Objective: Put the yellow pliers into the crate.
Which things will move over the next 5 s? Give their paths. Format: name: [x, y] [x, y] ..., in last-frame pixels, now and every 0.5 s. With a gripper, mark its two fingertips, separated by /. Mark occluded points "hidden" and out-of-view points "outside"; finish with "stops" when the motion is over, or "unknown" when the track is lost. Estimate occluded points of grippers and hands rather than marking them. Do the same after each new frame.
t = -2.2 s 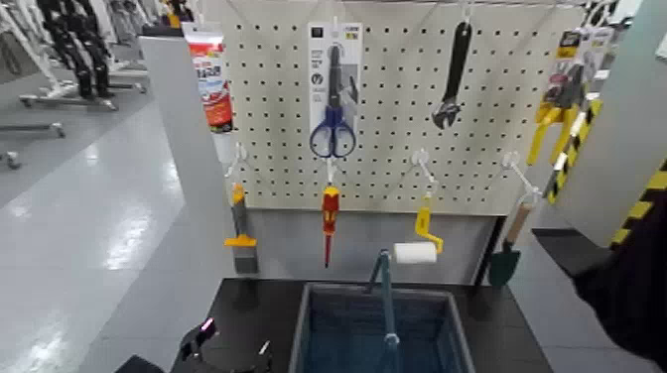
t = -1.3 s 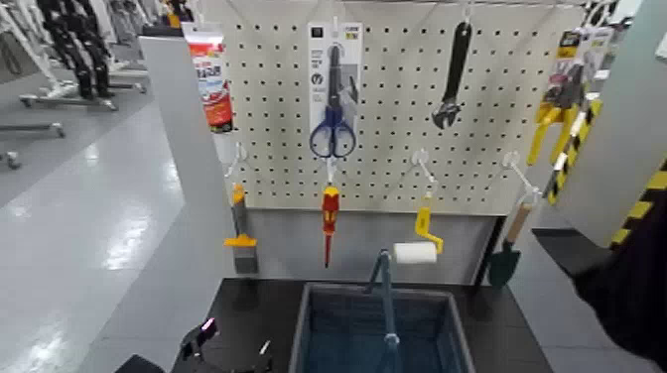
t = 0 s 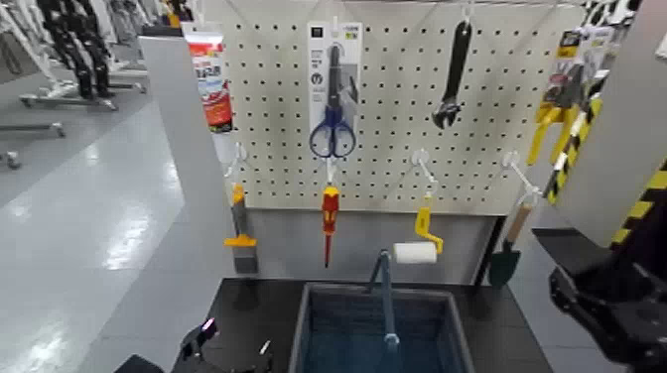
yellow pliers in packaging: [567, 92] [567, 92] [567, 92] [567, 92] [567, 92] [567, 92] [568, 91] [570, 89] [572, 84] [574, 76] [569, 70]
robot's left gripper: [216, 328]/[270, 349] [218, 327]/[272, 349] [220, 325]/[275, 348] [224, 323]/[277, 346] [226, 322]/[279, 345] [229, 320]/[283, 343] stops
robot's right gripper: [555, 279]/[631, 274] [594, 218]/outside [599, 166]/outside [600, 131]/[657, 114] [587, 125]/[621, 110] [568, 122]/[582, 104] [556, 114]/[564, 101] [548, 103]/[550, 100] [547, 101]/[548, 99] [547, 96]/[548, 94] [554, 77]/[555, 74]

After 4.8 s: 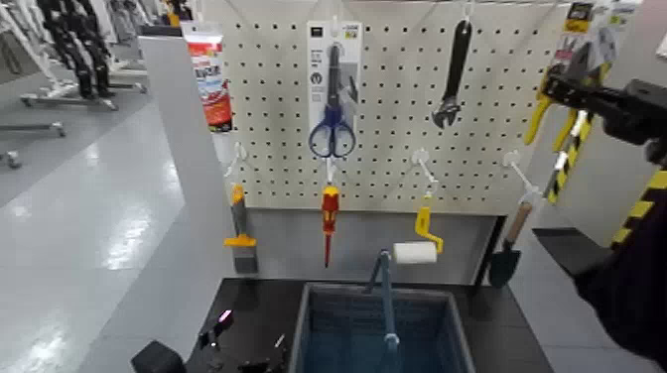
yellow pliers in packaging: [575, 71] [560, 68] [530, 95] [486, 175] [455, 237] [438, 279] [430, 299] [416, 342] [388, 371] stops
robot's right gripper: [550, 87]/[551, 85] [547, 71]/[549, 67] [500, 109]/[502, 105] [463, 185]/[464, 182] [435, 244]/[436, 242] [420, 289]/[422, 287] [414, 309]/[415, 307] [411, 314]/[417, 306] [417, 321]/[431, 300] [421, 312]/[441, 289] [424, 313]/[466, 295]

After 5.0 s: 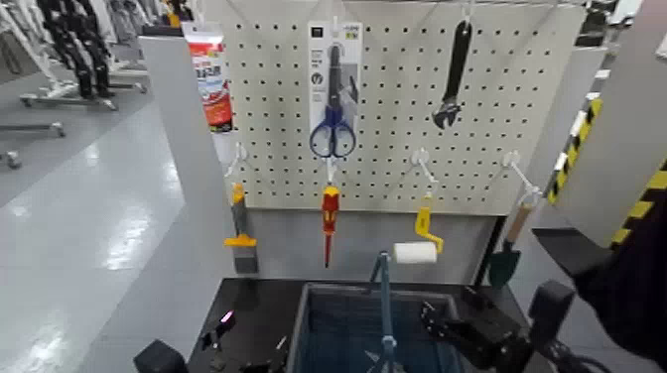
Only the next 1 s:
robot's right gripper: [424, 313]/[466, 295] [451, 352]/[514, 344] outside

